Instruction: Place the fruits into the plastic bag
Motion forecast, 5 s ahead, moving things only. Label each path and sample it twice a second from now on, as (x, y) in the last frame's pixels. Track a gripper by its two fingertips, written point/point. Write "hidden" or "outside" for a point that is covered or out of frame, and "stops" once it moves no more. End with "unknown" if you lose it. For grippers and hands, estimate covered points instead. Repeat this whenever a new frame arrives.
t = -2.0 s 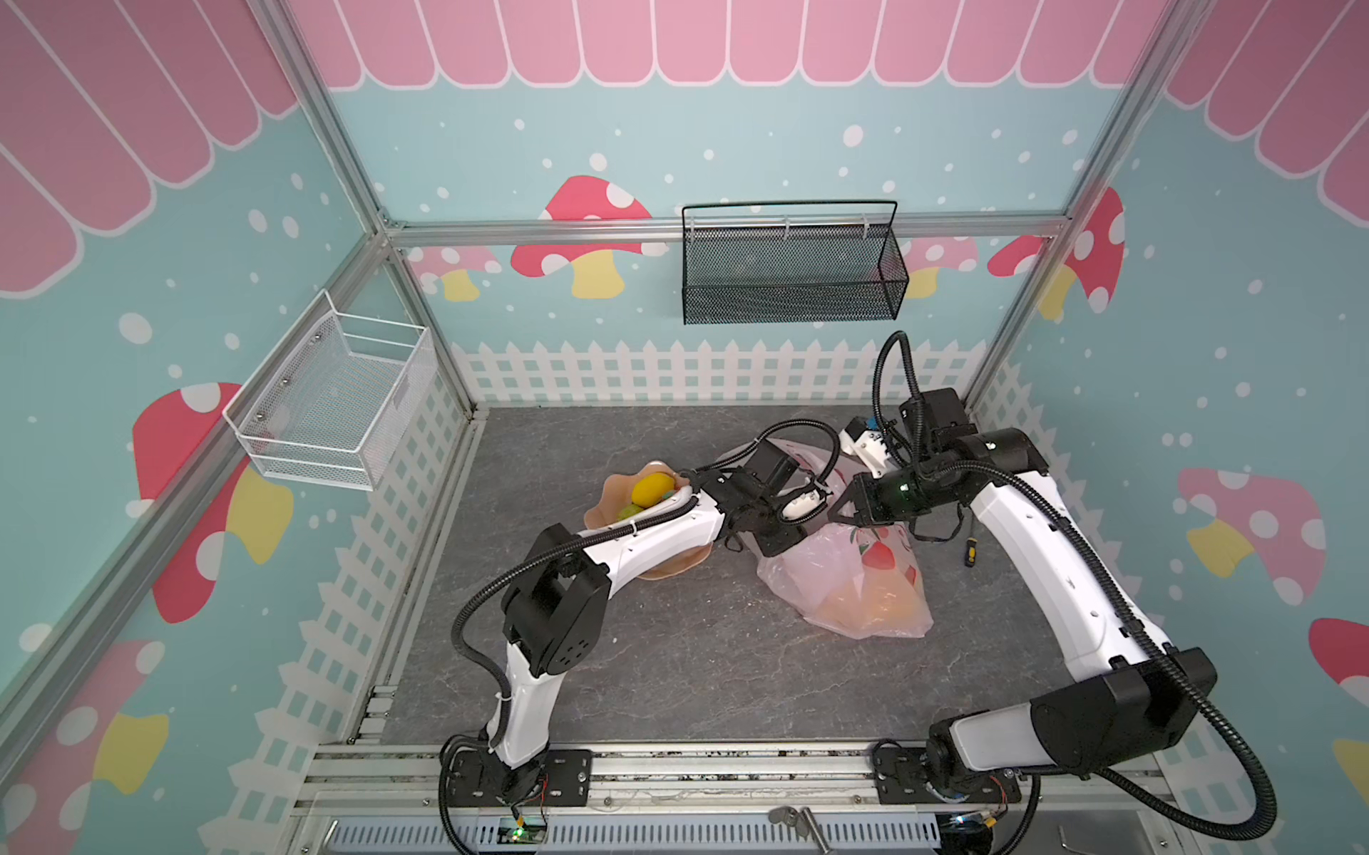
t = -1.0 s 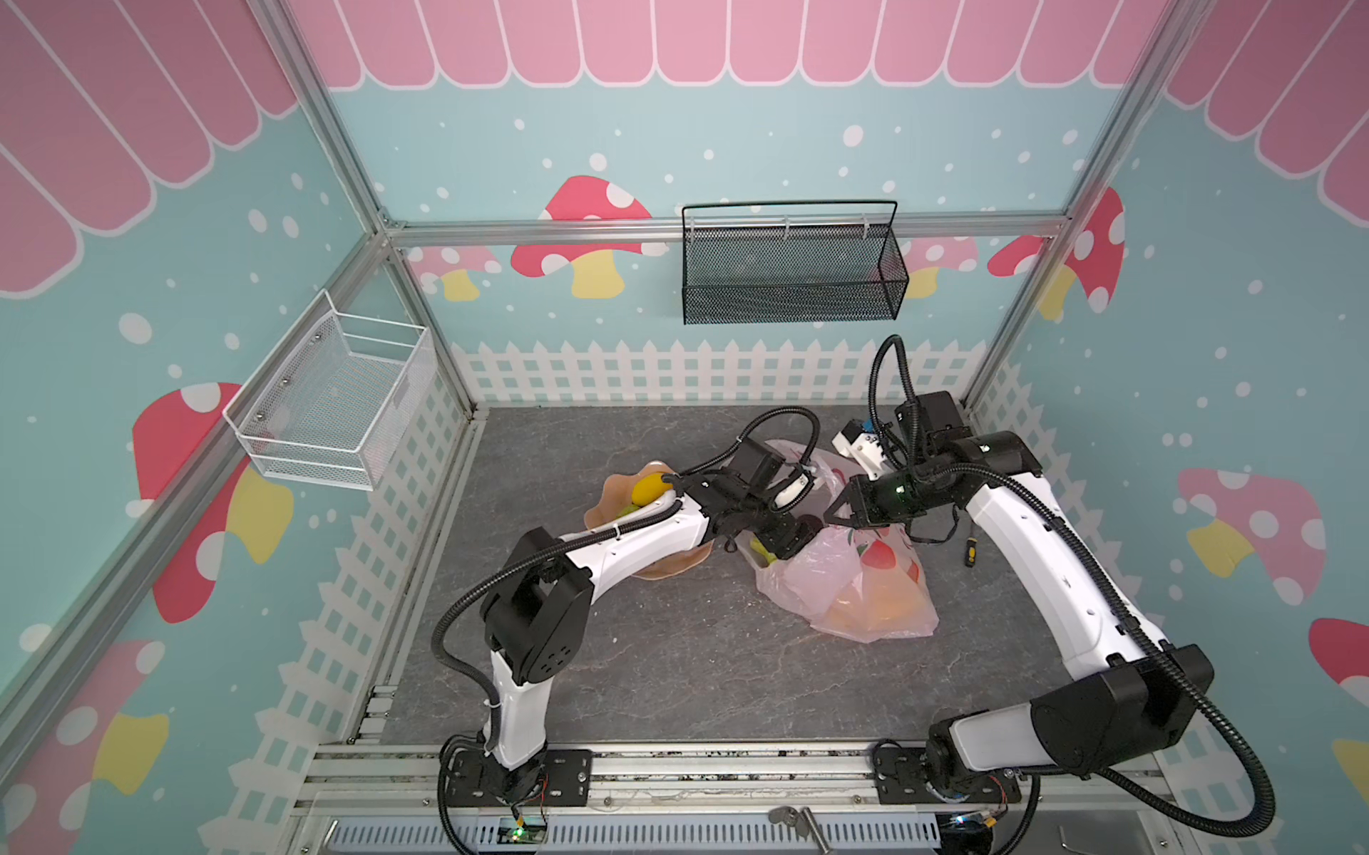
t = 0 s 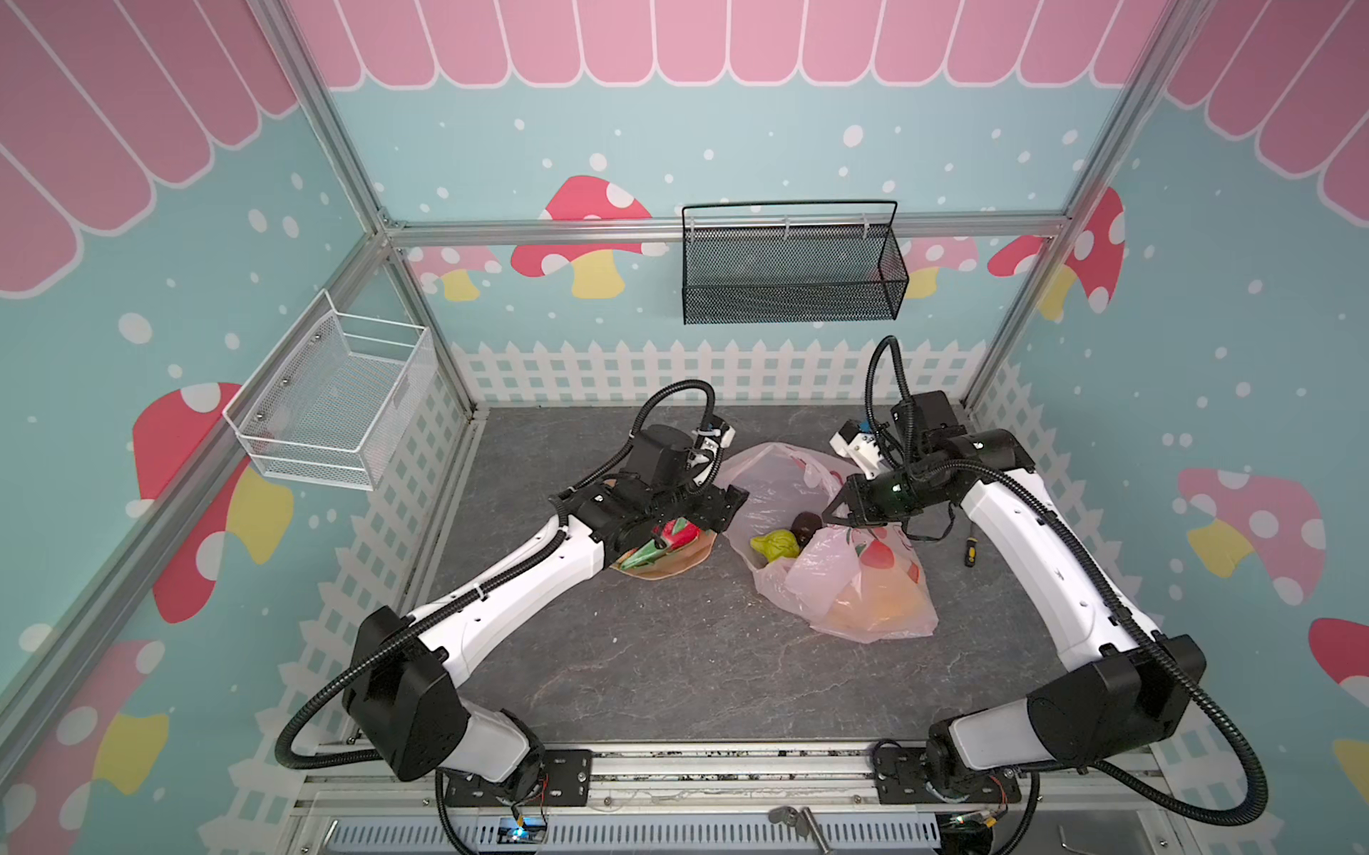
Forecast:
robot's left gripper: (704, 470)/(745, 495) (594, 449)/(645, 459) (607, 456)/(651, 474) (630, 474)/(668, 492) (636, 478)/(670, 493) (645, 483)/(669, 492) (625, 501)/(649, 507) (619, 494)/(654, 501) (623, 483)/(659, 487) (623, 496)/(658, 497) (627, 506)/(652, 506)

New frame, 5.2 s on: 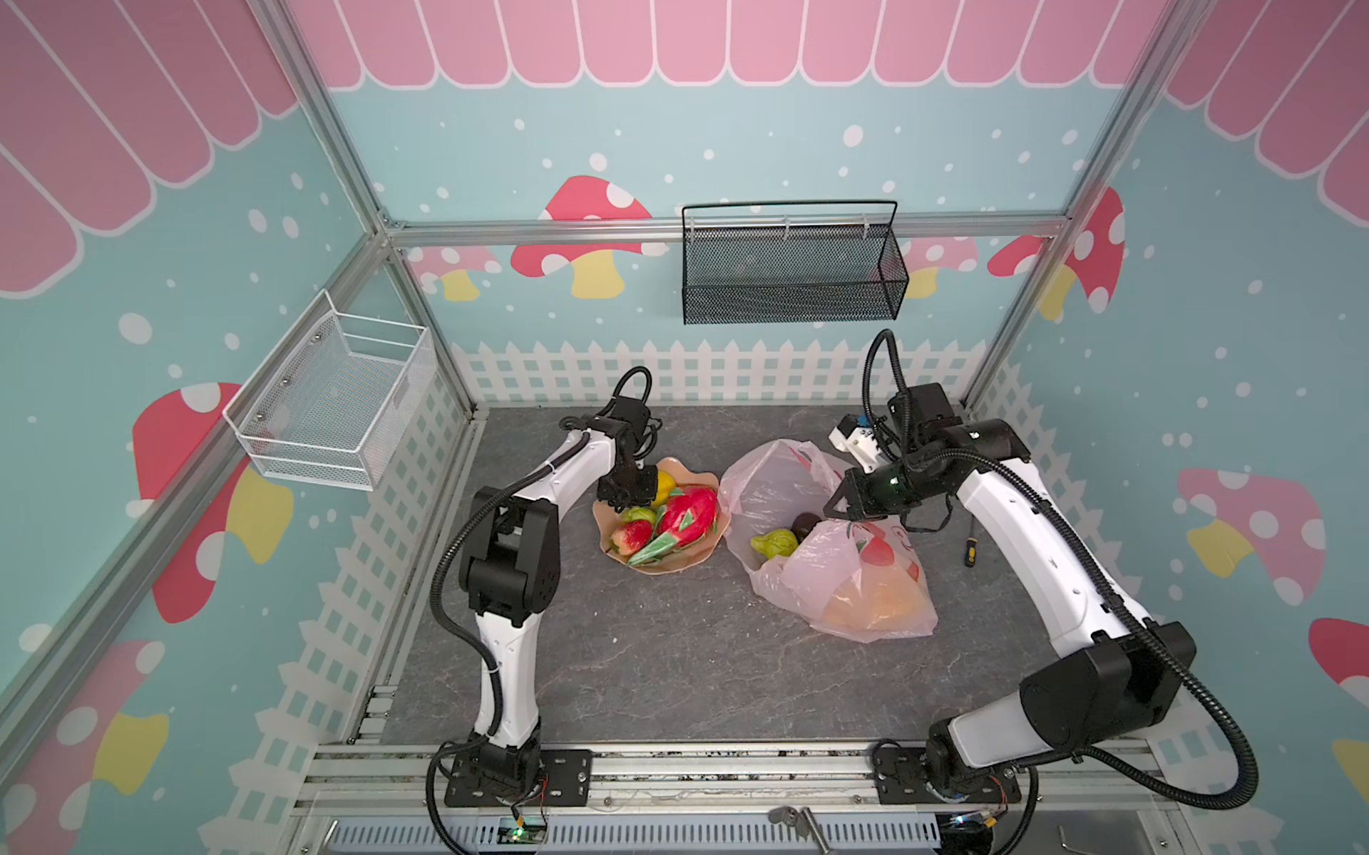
yellow lemon: (659, 485) (655, 487) (650, 489) (652, 489) (652, 490) (651, 486) (650, 461) (686, 463) (740, 513) (772, 517) (803, 515)
robot's left gripper: (633, 505)/(648, 504) (635, 496)/(643, 496) (629, 474)/(667, 474) (627, 485)/(675, 478) (629, 494)/(674, 484) (636, 494)/(668, 485) (619, 448)/(654, 441) (670, 459)/(701, 480) (724, 502)/(743, 535) (757, 503)/(772, 536) (797, 516)/(816, 544)

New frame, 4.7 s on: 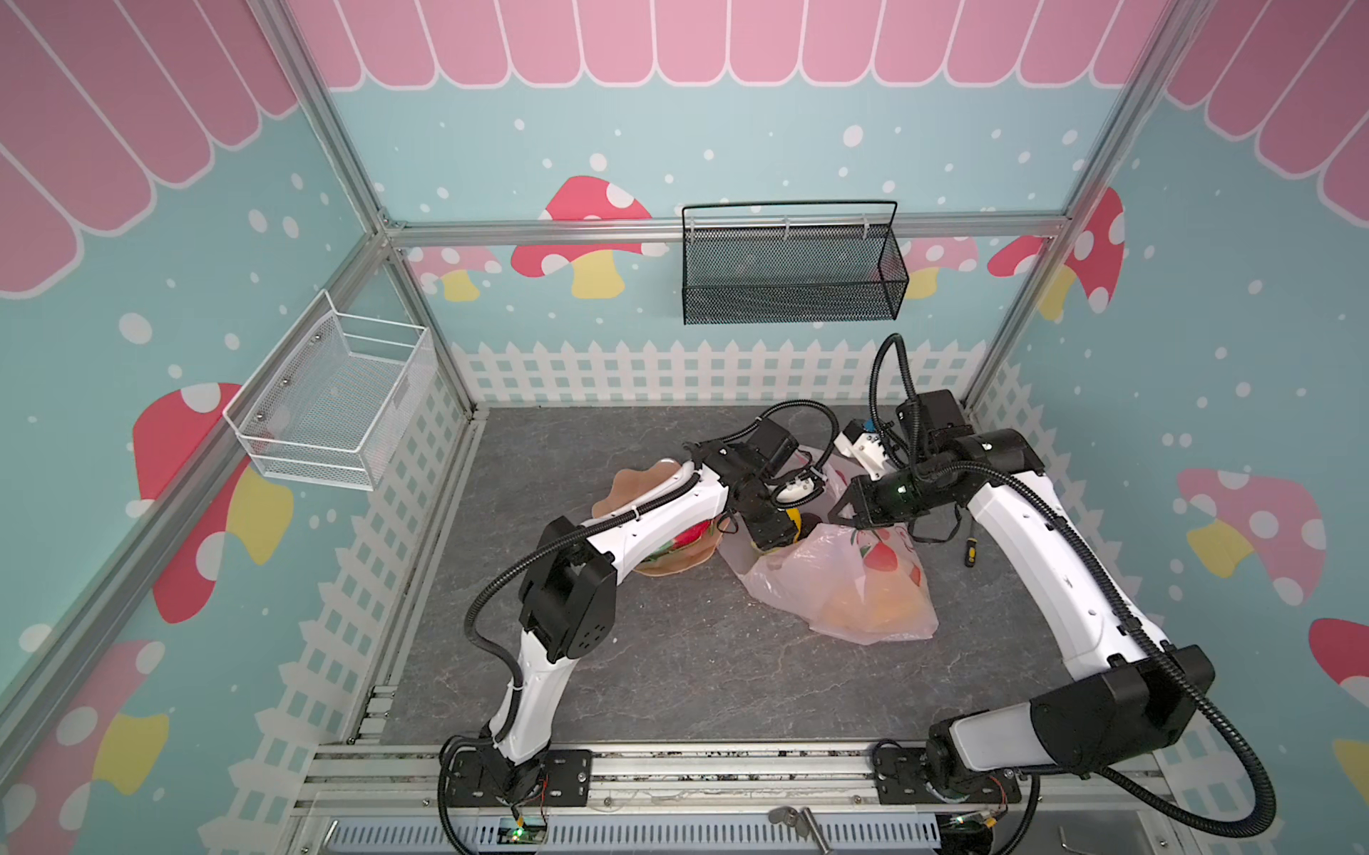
yellow lemon: (785, 517) (815, 513) hidden hidden hidden hidden hidden hidden hidden hidden hidden
green pear: hidden (637, 515) (637, 515) hidden (637, 515) (637, 515) (637, 515) (637, 515) (637, 515) (637, 509) (633, 464)
robot's left gripper: (772, 509)/(787, 540) (808, 517)/(830, 542) (812, 524)/(848, 546) (775, 501)/(815, 518) (676, 504)/(724, 515) (603, 495)/(654, 497) (609, 507)/(652, 508) (613, 511)/(651, 511) (621, 513)/(649, 512) (620, 505)/(645, 505) (612, 455)/(637, 455)

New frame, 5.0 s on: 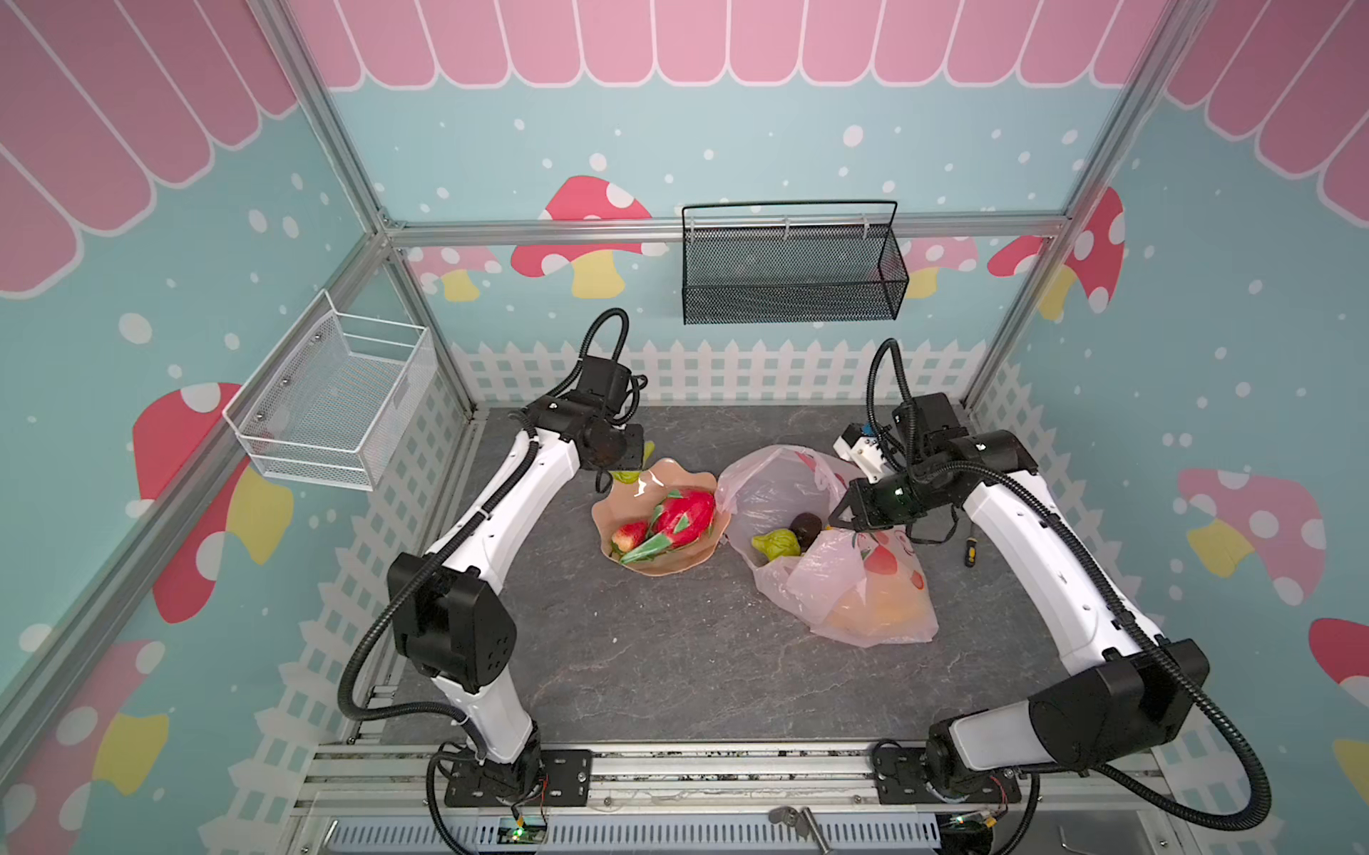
green pear: (633, 464) (684, 460) (751, 507) (782, 541) (794, 541) hidden hidden hidden hidden hidden hidden
robot's left gripper: (612, 455)/(637, 455) (660, 450)/(684, 457) (733, 489)/(751, 509) (752, 527)/(766, 548) (780, 519)/(794, 539) (814, 515)/(830, 533) (830, 522)/(860, 545) (818, 517)/(852, 536) (772, 493)/(806, 515) (702, 497)/(739, 521) (605, 490)/(655, 512)

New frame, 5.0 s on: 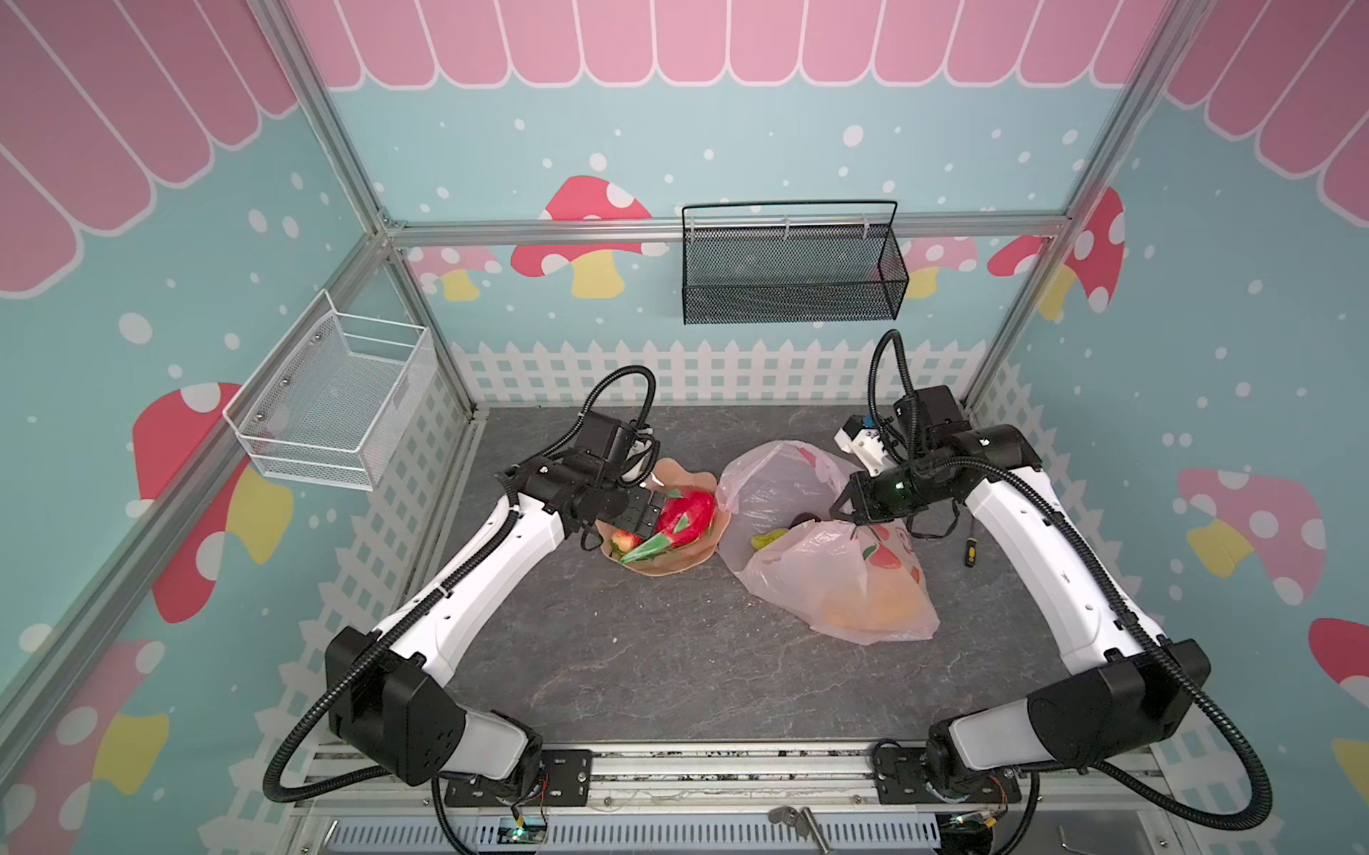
small red-yellow fruit: (631, 537) (631, 537) (631, 537) (628, 535) (627, 524) (630, 496) (636, 473) (679, 476) (737, 501) (767, 508) (791, 516)
robot's left gripper: (605, 490)/(655, 512) (600, 512)/(645, 532) (608, 522)/(646, 538) (612, 531)/(644, 543) (621, 537)/(637, 543) (626, 515)/(642, 520) (629, 487)/(644, 491) (660, 479)/(675, 488) (723, 521)/(734, 536) (742, 527)/(751, 541) (770, 515)/(779, 528)

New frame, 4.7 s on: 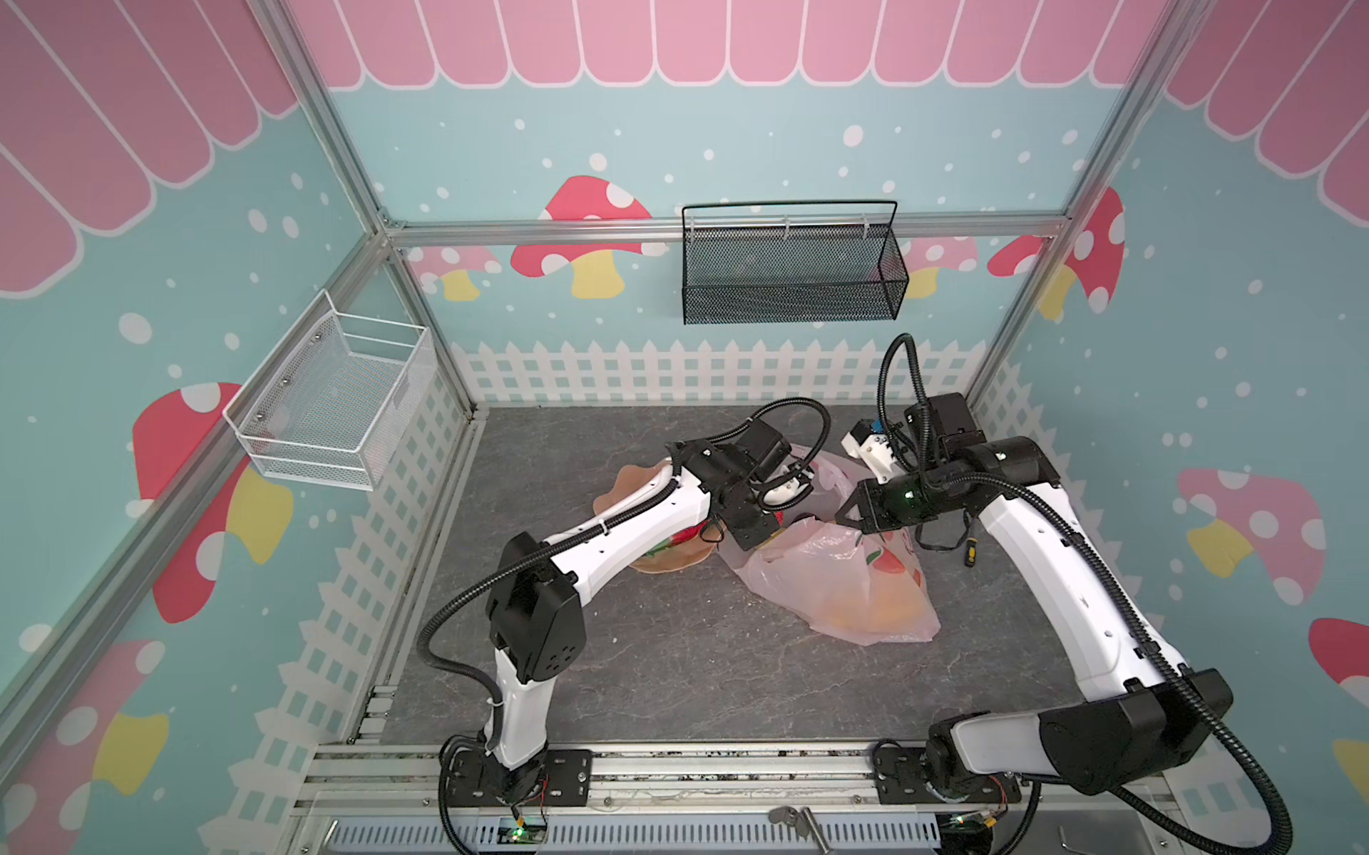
small red-yellow fruit: (779, 511) (799, 519) (819, 528) (828, 541) hidden hidden hidden hidden hidden hidden hidden
robot's left gripper: (754, 521)/(763, 535) (778, 518)/(788, 531) (809, 537)/(818, 551) (816, 550)/(831, 570) (807, 543)/(840, 583) (783, 518)/(821, 551) (756, 504)/(797, 531) (723, 489)/(767, 509) (662, 483)/(711, 501) (650, 495)/(694, 517) (655, 498)/(696, 520)

